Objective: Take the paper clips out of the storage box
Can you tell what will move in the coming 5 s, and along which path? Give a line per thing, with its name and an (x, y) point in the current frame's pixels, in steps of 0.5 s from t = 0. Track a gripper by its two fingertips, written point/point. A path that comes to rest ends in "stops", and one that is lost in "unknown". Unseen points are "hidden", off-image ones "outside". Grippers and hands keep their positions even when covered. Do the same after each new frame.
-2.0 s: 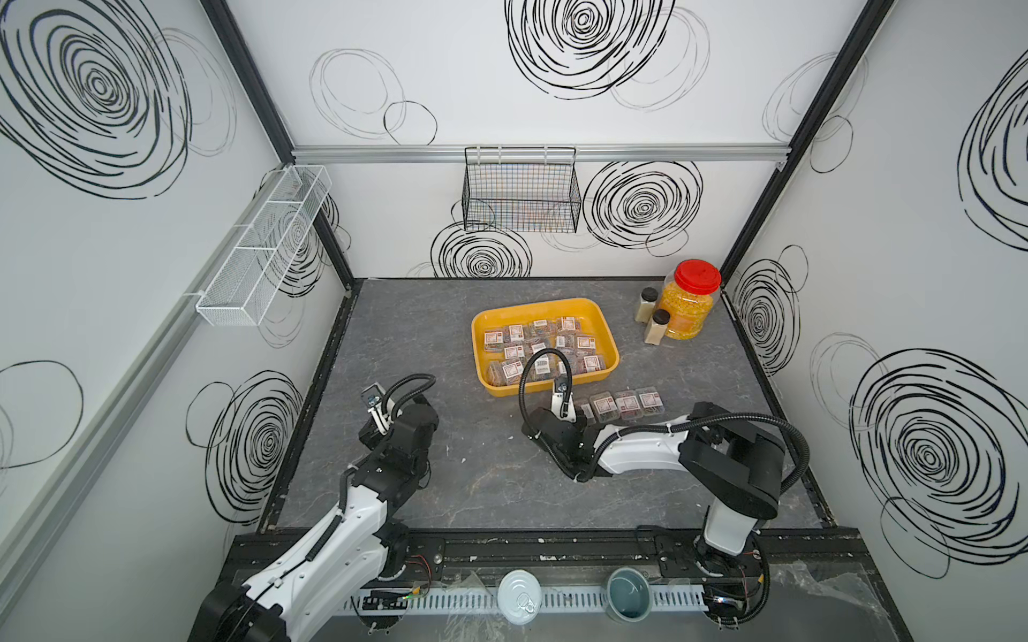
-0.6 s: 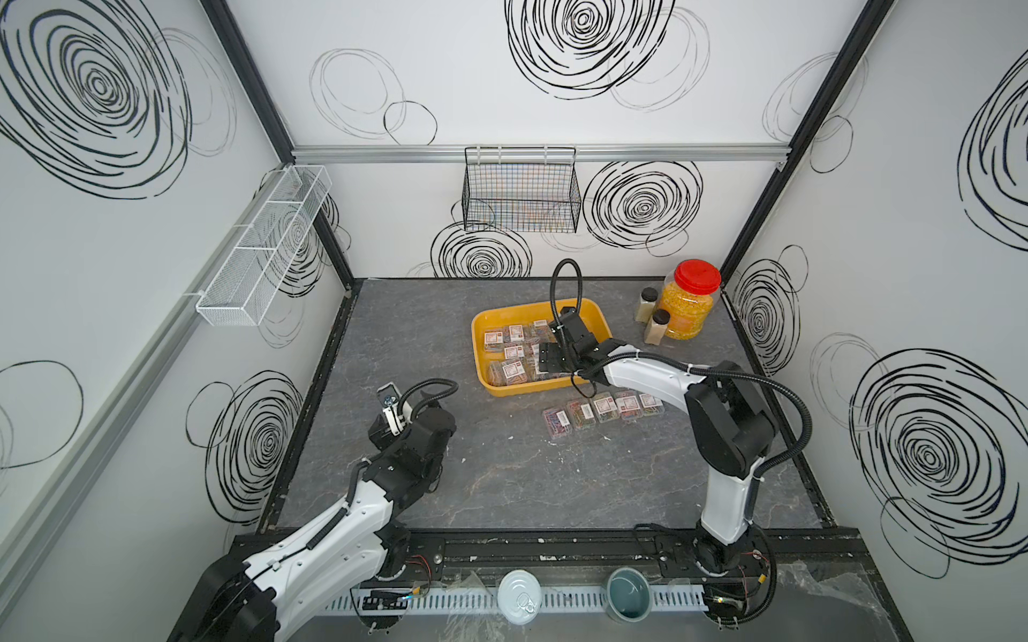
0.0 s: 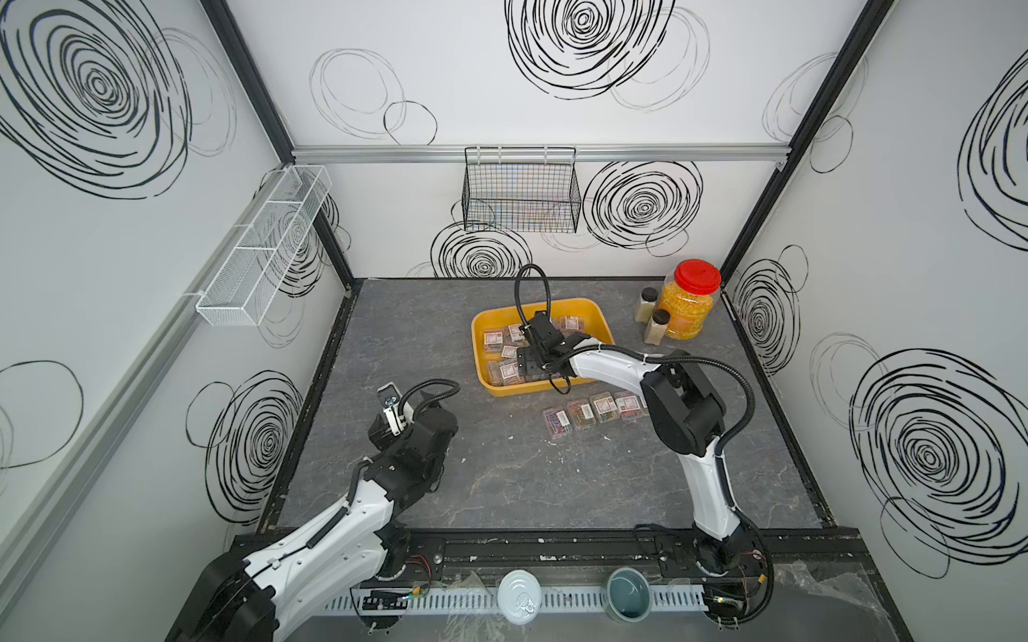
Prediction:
clear paper clip box: hidden hidden hidden hidden (540, 350) (532, 411) (520, 424) hidden hidden hidden hidden
right gripper: (525, 371)/(524, 348) (520, 368)/(519, 348) (526, 368)/(524, 347) (530, 365)/(534, 348) (535, 363)/(546, 350) (524, 422)/(540, 411) (509, 435)/(525, 422) (508, 443)/(516, 426) stops

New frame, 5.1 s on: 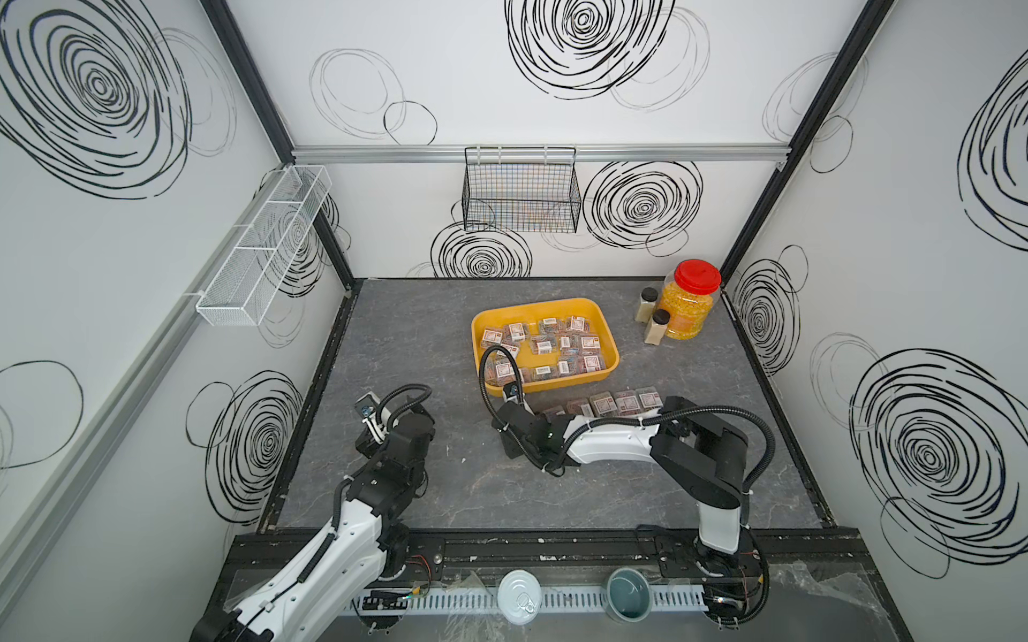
right gripper: (511, 448)/(509, 424) (512, 448)/(511, 424) (520, 443)/(519, 421) (528, 439)/(526, 417) (534, 433)/(532, 412) (529, 432)/(531, 411) (522, 432)/(528, 411) (520, 419)/(526, 398) (522, 399)/(524, 377) (523, 378)/(522, 356) (499, 380)/(494, 360)

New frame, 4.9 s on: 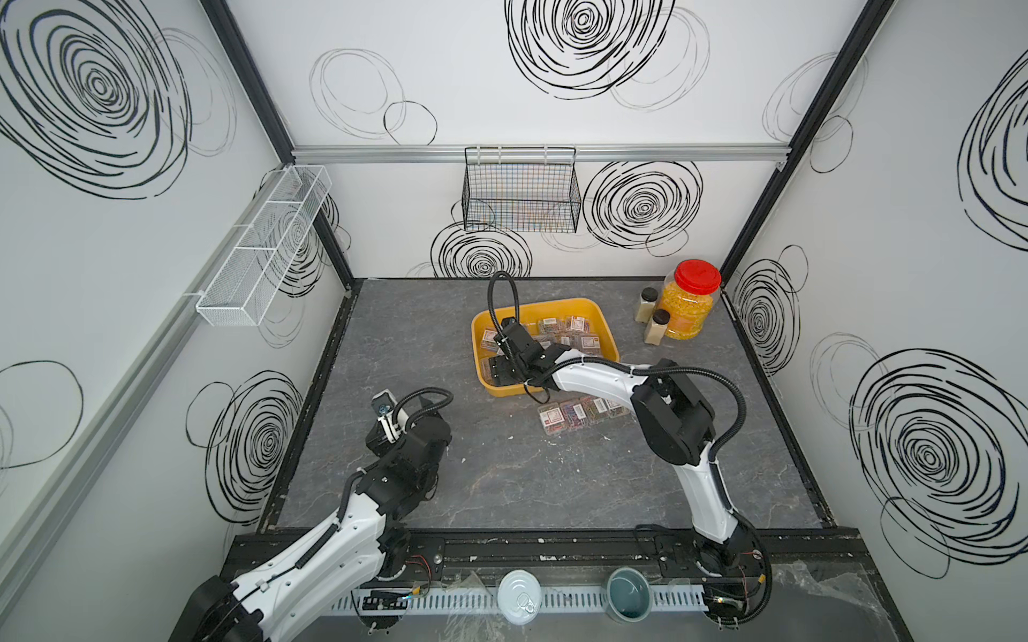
right gripper: (498, 380)/(493, 360) (504, 380)/(500, 360) (507, 380)/(503, 360) (514, 378)/(511, 358) (518, 382)/(516, 362) (523, 396)/(520, 375) (528, 409)/(525, 388) (536, 430)/(533, 410) (527, 445)/(524, 424) (514, 445)/(511, 424) (513, 438)/(510, 418)

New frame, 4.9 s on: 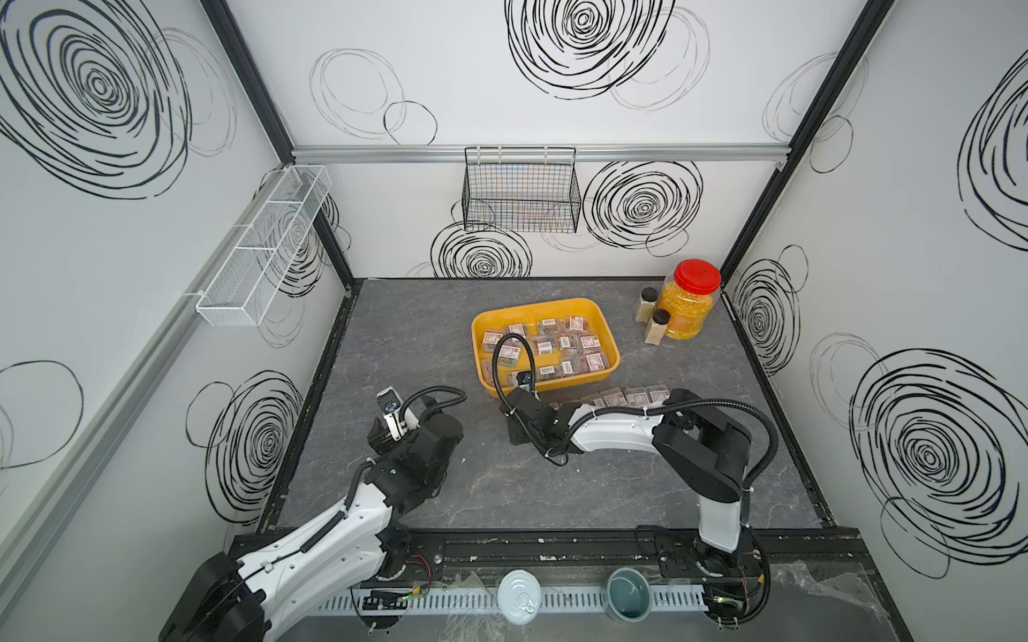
left gripper: (374, 433)/(395, 437) (374, 433)/(395, 437) (374, 433)/(395, 437) (374, 433)/(395, 437) (374, 433)/(395, 437) (374, 433)/(395, 437) (377, 432)/(398, 435) (398, 410)/(418, 416) (471, 358)/(491, 366) (504, 351)/(524, 360) (503, 350)/(520, 358)
right gripper: (514, 438)/(511, 417) (509, 440)/(506, 419) (503, 438)/(508, 417) (504, 438)/(509, 417) (510, 435)/(516, 414) (512, 429)/(521, 410) (582, 408)/(595, 393) (652, 410)/(665, 394) (660, 410)/(672, 392) (652, 409)/(665, 392) (646, 406)/(659, 388)

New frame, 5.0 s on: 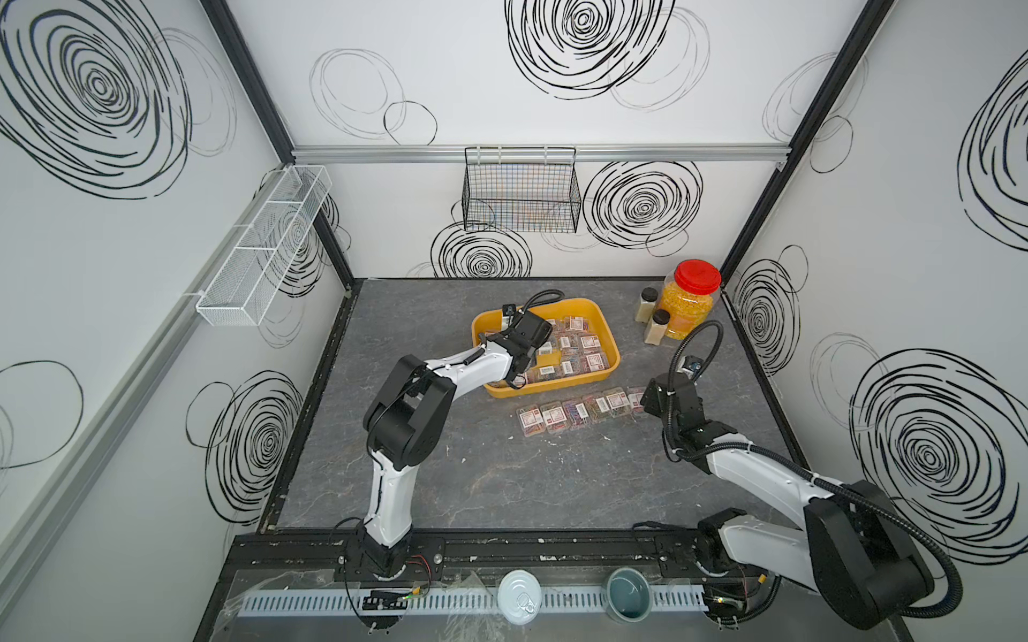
left gripper: (503, 350)/(520, 358) (503, 351)/(520, 360) (508, 354)/(524, 359) (509, 351)/(525, 355) (492, 347)/(509, 351) (429, 383)/(447, 388) (433, 423)/(449, 431) (474, 419)/(483, 434) (491, 419)/(500, 435) (500, 417)/(507, 435) (505, 416)/(511, 435)

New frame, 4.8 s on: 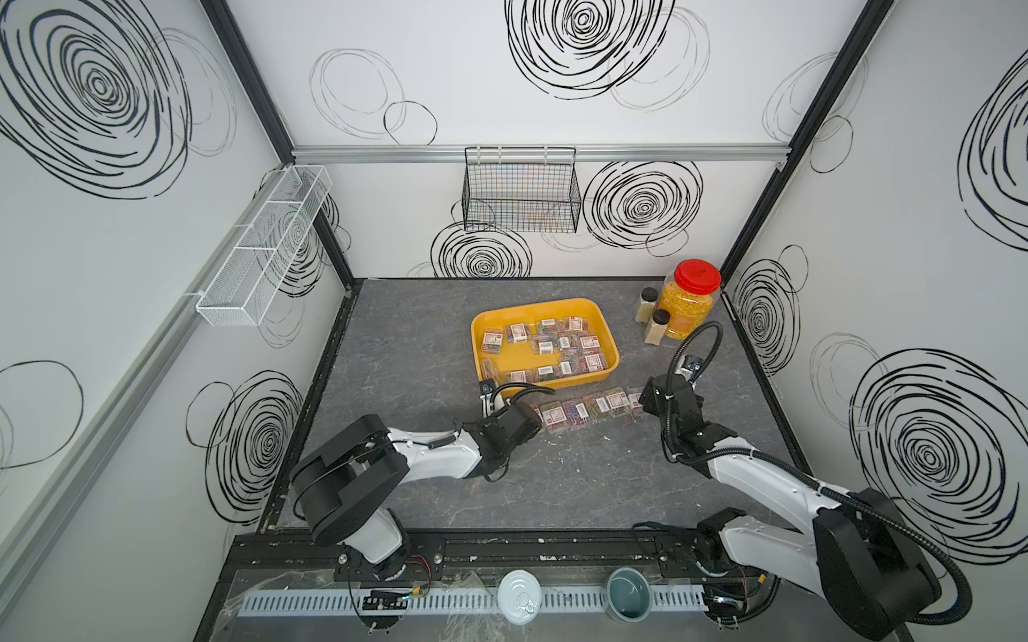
left gripper: (504, 416)/(511, 435) (505, 416)/(512, 436) (506, 417)/(512, 437) (504, 416)/(511, 438) (457, 380)/(473, 393) (465, 346)/(485, 354) (484, 330)/(505, 337) (486, 334)/(507, 339) stops

